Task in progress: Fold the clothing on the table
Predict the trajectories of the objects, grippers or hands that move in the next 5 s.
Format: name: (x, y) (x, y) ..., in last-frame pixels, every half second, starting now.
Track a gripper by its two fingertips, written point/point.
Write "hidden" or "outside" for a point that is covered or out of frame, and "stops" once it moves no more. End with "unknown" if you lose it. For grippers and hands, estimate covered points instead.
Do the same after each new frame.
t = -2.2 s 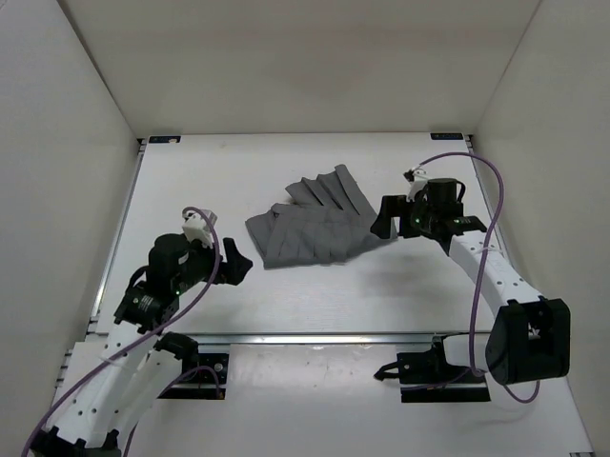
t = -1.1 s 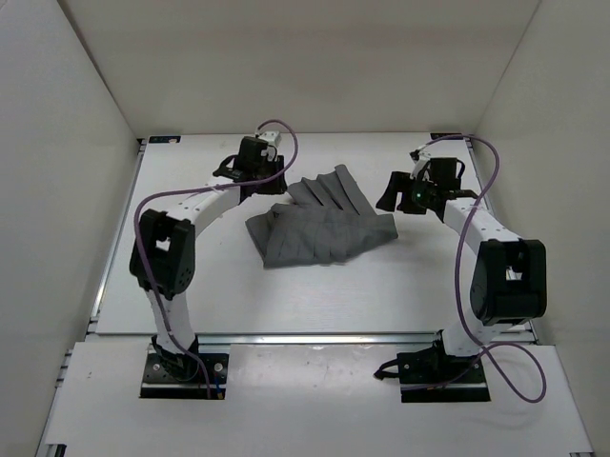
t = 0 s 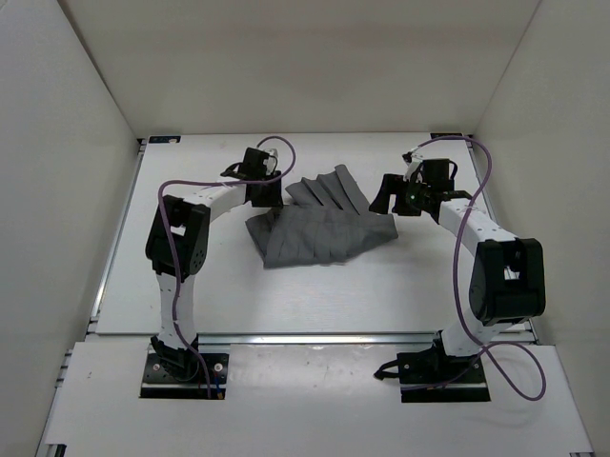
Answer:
grey pleated skirt: (321, 224) (322, 225) (324, 227) (323, 227) (321, 227) (320, 204) (321, 189) (322, 181) (319, 144) (313, 202) (326, 252)
robot's left gripper: (272, 202)/(283, 205) (278, 205)/(288, 208) (283, 213)/(283, 213) (280, 200)/(280, 200) (280, 202)/(280, 202) (270, 196)/(270, 196) (221, 126)/(221, 126) (234, 134)/(234, 134) (228, 94)/(228, 94) (250, 233)/(250, 233) (249, 258)/(249, 258)
robot's right gripper: (371, 208)/(390, 209) (371, 209)/(390, 210) (372, 209)/(391, 211) (383, 216)/(401, 219) (377, 217)/(386, 219) (381, 199)/(381, 199) (405, 140)/(405, 140) (388, 141)/(388, 141) (383, 95)/(383, 95) (361, 242)/(361, 242) (375, 266)/(375, 266)

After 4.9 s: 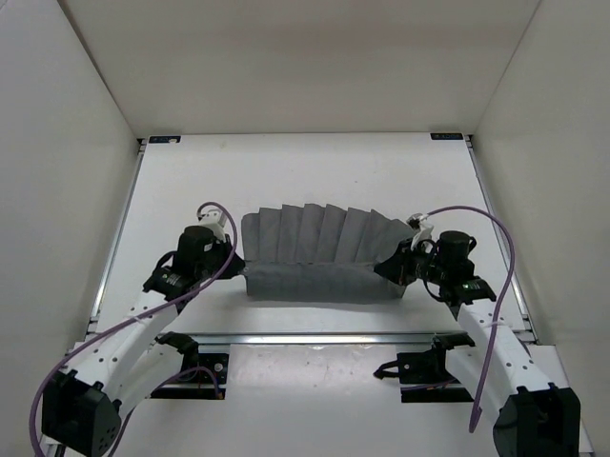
grey pleated skirt: (325, 254) (332, 234) (342, 221) (343, 220) (343, 220) (343, 220) (336, 217) (311, 212) (301, 215) (297, 214) (296, 211)
robot's left gripper: (249, 262)/(249, 262) (268, 175)/(268, 175) (267, 176)/(277, 177) (252, 198)/(264, 199) (256, 245)/(268, 246) (272, 250)/(272, 250) (272, 250)/(272, 250) (271, 254)/(271, 254) (271, 254)/(271, 254) (267, 254)/(268, 254) (247, 224)/(255, 225)
robot's right gripper: (375, 268)/(375, 268) (383, 211)/(383, 211) (387, 181)/(394, 183) (410, 193)/(422, 198) (417, 231)/(429, 239) (409, 239)/(421, 248) (408, 232)/(408, 232) (314, 196)/(314, 196) (275, 239)/(275, 239) (267, 249)/(270, 247) (275, 218)/(292, 207)

